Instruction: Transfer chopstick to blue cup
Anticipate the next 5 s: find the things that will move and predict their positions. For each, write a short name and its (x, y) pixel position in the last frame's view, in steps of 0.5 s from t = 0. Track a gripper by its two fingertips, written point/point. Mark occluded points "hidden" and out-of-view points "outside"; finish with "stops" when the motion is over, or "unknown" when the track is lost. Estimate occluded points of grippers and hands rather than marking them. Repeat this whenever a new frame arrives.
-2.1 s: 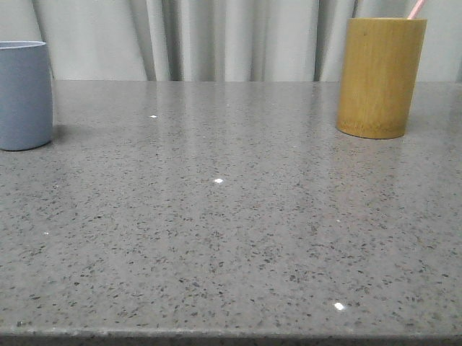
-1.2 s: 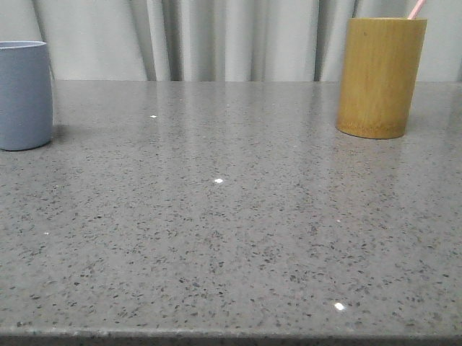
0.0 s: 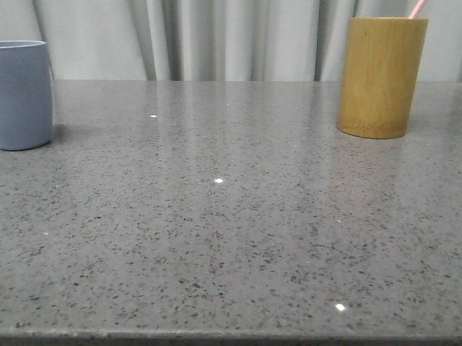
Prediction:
blue cup: (17, 95) (17, 95) (17, 95) (17, 95) (17, 95) (17, 95) (25, 85) (90, 70) (168, 54) (187, 66) (206, 77)
left gripper: outside outside outside outside (0, 40)/(14, 36) outside outside outside (130, 27)/(136, 26) (141, 38)/(165, 37) (153, 49)/(193, 49)

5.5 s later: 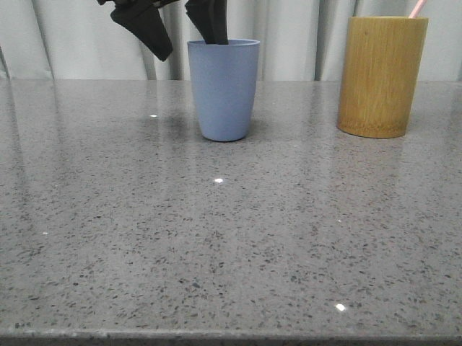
pink chopstick: (400, 40) (400, 40) (400, 40) (400, 40) (400, 40) (400, 40) (400, 40) (400, 40) (407, 25) (405, 8) (326, 3)

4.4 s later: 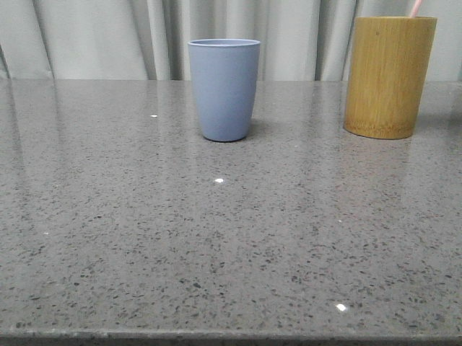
pink chopstick: (414, 11) (352, 2) (245, 10) (234, 23) (217, 39) (211, 45) stops

